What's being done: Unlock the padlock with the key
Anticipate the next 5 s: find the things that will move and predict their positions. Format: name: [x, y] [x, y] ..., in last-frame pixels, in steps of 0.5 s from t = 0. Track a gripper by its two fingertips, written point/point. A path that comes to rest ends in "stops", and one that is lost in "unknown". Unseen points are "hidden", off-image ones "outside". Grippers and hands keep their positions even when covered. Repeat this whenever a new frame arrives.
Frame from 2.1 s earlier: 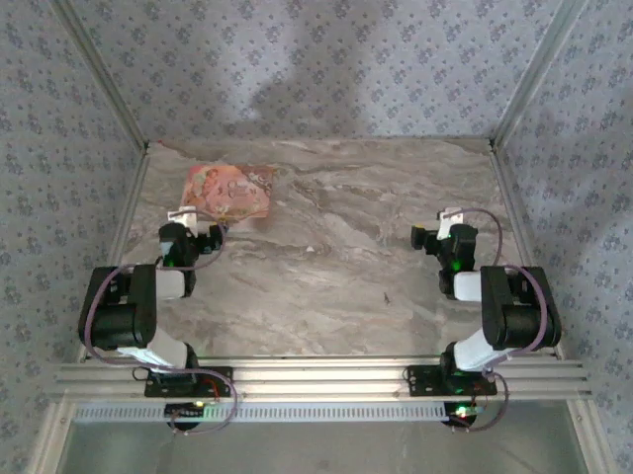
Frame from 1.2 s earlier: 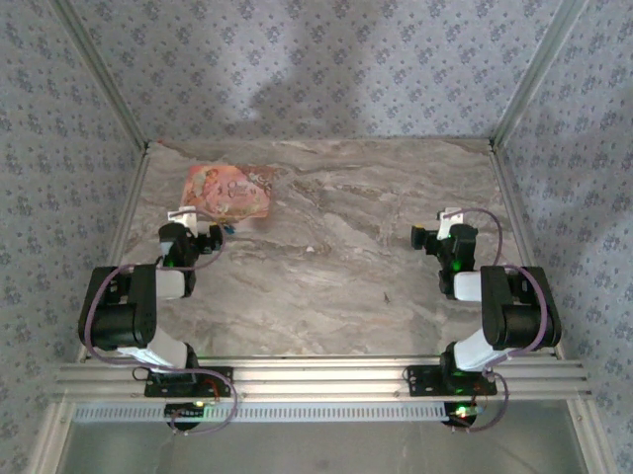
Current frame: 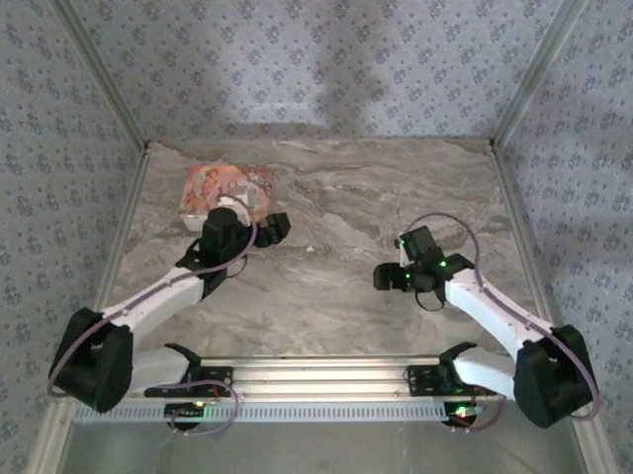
small silver key: [387, 297] hidden hidden hidden hidden hidden [340, 243] stops
robot's left gripper: [258, 218]/[285, 215] [277, 220]/[304, 219] [277, 220]/[304, 218] [276, 220]/[303, 218] [279, 220]/[305, 214] [308, 239]/[323, 220] [336, 243]/[343, 218] [347, 238]/[347, 212] [345, 234]/[345, 212] [344, 234]/[344, 216] [342, 231]/[342, 222]
robot's right gripper: [379, 279]/[406, 280] [383, 300]/[399, 300] [389, 303]/[396, 303] [387, 301]/[387, 301] [385, 296]/[385, 296] [378, 273]/[379, 273] [356, 241]/[357, 241] [338, 232]/[339, 232] [338, 233]/[338, 233] [342, 238]/[343, 238] [345, 238]/[345, 238]

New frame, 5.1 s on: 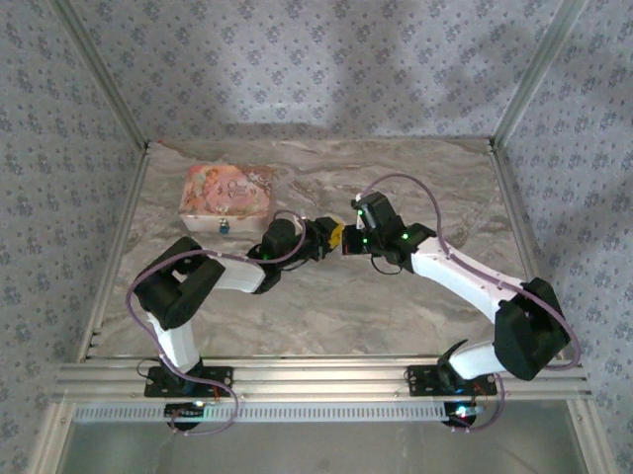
small silver key: [339, 244] [337, 240] [334, 220] [338, 210] [337, 210] [336, 210] [343, 212] [357, 215] [370, 219] [375, 223] [378, 228]
robot's left gripper: [342, 230]/[342, 224] [341, 229]/[341, 228] [333, 199]/[333, 199] [336, 195]/[337, 195] [337, 196]/[337, 196] [337, 196]/[338, 196] [336, 194]/[336, 194] [318, 197]/[336, 194] [248, 190]/[277, 182] [240, 195]/[272, 191] [257, 191]/[288, 190]
robot's right gripper: [345, 238]/[346, 238] [347, 238]/[348, 238] [358, 227]/[370, 229] [345, 209]/[352, 207] [336, 212]/[341, 211] [335, 211]/[338, 210] [337, 211]/[337, 211] [349, 215]/[349, 215] [373, 216]/[373, 216] [382, 224]/[382, 224] [383, 227]/[384, 227]

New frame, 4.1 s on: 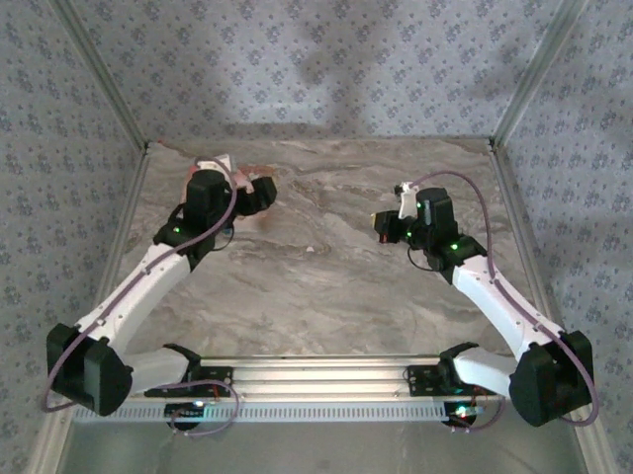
pink illustrated tin box: [226, 198] [226, 198] [226, 198] [226, 198] [231, 198] [237, 199] [265, 209] [294, 219] [304, 220] [314, 222] [316, 222]
small blue padlock: [228, 229] [227, 228] [226, 228] [225, 227] [228, 230] [235, 232] [264, 240] [291, 249] [298, 251] [304, 252] [306, 253]
small silver key: [373, 219] [376, 224] [378, 229] [381, 234] [381, 231] [384, 233] hidden hidden hidden hidden hidden
robot's left gripper: [238, 190]/[270, 182] [243, 196]/[275, 193] [258, 192]/[289, 191] [258, 195]/[288, 195] [261, 198]/[291, 200] [269, 202]/[299, 204] [285, 212]/[316, 215] [335, 216]/[364, 222] [345, 217]/[372, 223] [344, 225]/[372, 232] [289, 223]/[320, 227]
robot's right gripper: [375, 218]/[375, 218] [382, 224]/[383, 224] [384, 228]/[384, 228] [384, 233]/[385, 233] [385, 225]/[385, 225] [388, 227]/[388, 227] [391, 233]/[391, 233] [400, 235]/[401, 235] [402, 236]/[402, 236] [398, 233]/[399, 233] [368, 232]/[368, 232]

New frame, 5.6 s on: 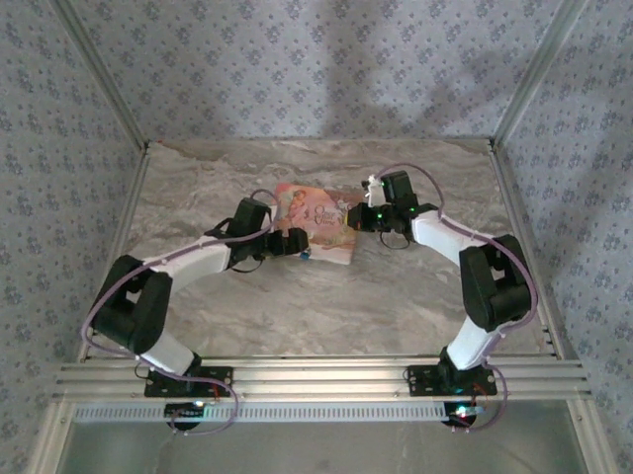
pink illustrated tin box: [316, 222] [318, 220] [320, 217] [320, 215] [320, 215] [321, 214] stops
robot's left gripper: [279, 248]/[305, 242] [285, 234]/[311, 229] [285, 243]/[310, 243] [296, 249]/[317, 253] [302, 244]/[317, 249] [306, 244]/[317, 248] [309, 244]/[318, 247] stops
robot's right gripper: [347, 219]/[347, 219] [348, 219]/[349, 219] [348, 219]/[349, 219] [349, 218]/[349, 219] [349, 218]/[349, 218] [349, 218]/[349, 218] [348, 219]/[348, 219] [348, 219]/[348, 219] [348, 219]/[348, 219] [350, 218]/[350, 218] [364, 218]/[365, 218]

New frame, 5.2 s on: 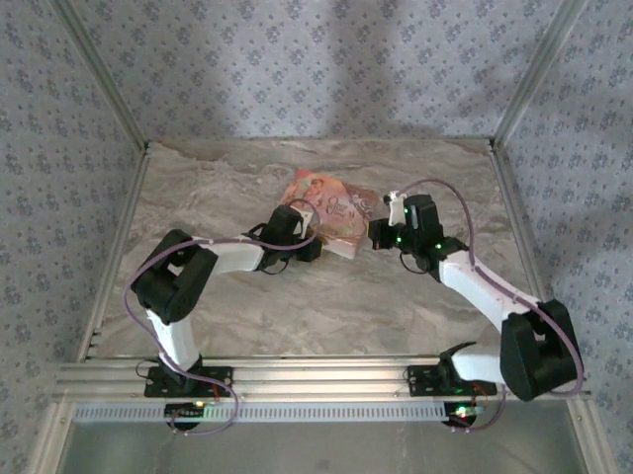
small silver key: hidden [356, 260] [344, 265] [342, 261] [339, 257] [336, 254] [336, 253] [336, 252] [336, 251] stops
robot's left gripper: [314, 246]/[320, 247] [316, 249]/[322, 249] [320, 252]/[325, 251] [323, 250]/[328, 248] [326, 249]/[331, 247] stops
robot's right gripper: [368, 226]/[369, 226] [359, 257]/[360, 257] [347, 267]/[347, 267] [344, 269]/[344, 269] [342, 262]/[342, 261] [342, 259]/[342, 258] [341, 257]/[342, 257] [340, 257]/[341, 257] [341, 255]/[341, 255] [339, 255]/[340, 254] [338, 251]/[339, 250]

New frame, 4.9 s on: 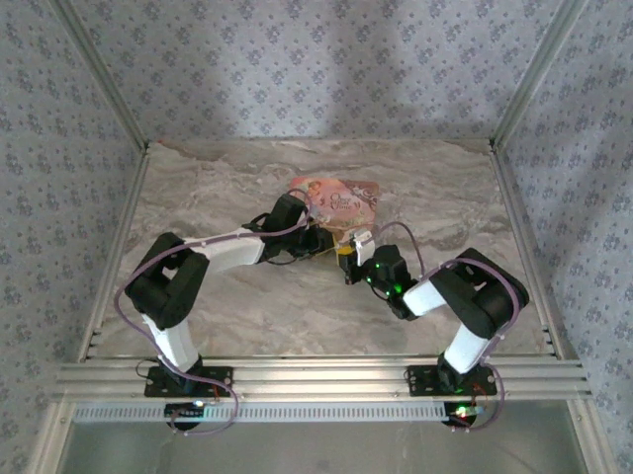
robot's left gripper: [330, 248]/[335, 245] [331, 246]/[335, 243] [330, 241]/[335, 239] [325, 251]/[335, 245] [307, 253]/[318, 243] [319, 254]/[324, 245] [320, 252]/[325, 243] [324, 246]/[328, 241] [327, 243]/[328, 242] stops
robot's right gripper: [338, 251]/[339, 251] [338, 248]/[338, 248] [337, 244]/[337, 244] [336, 252]/[337, 252] [335, 255]/[335, 255] [330, 254]/[330, 254] [328, 253]/[329, 253] [329, 251]/[329, 251] [331, 249]/[337, 252] [341, 240]/[359, 235] [338, 263]/[351, 239]

